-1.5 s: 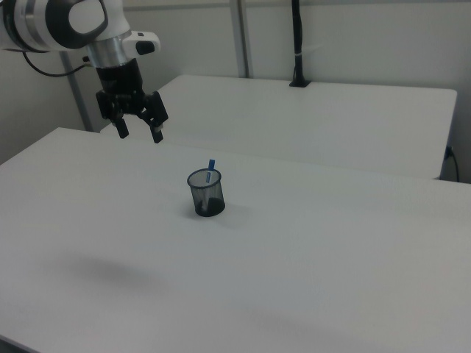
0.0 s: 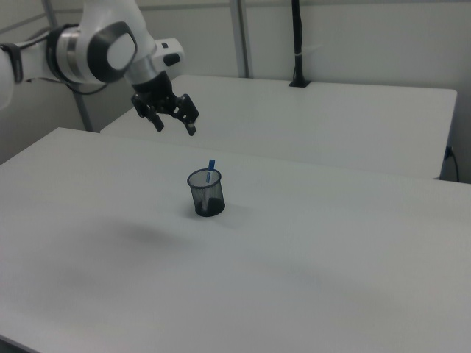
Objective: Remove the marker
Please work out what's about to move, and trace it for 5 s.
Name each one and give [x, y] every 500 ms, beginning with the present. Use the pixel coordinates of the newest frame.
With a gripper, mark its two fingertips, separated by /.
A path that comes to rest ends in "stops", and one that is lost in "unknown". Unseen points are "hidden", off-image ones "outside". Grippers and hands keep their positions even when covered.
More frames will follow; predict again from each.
blue and white marker: [208, 185] [208, 185] [208, 185] [207, 174] [205, 155] [184, 150] [157, 166] [147, 191] [149, 205] [151, 212] [151, 212]
gripper: [193, 133]/[163, 129] [216, 144]/[188, 140] [222, 163]/[202, 162] [216, 167]/[210, 166] [217, 145]/[212, 145] [203, 121]/[198, 121] [161, 143]/[156, 143] [157, 173]/[152, 173] [163, 189]/[152, 189] [173, 174]/[151, 172] [165, 147]/[139, 144]

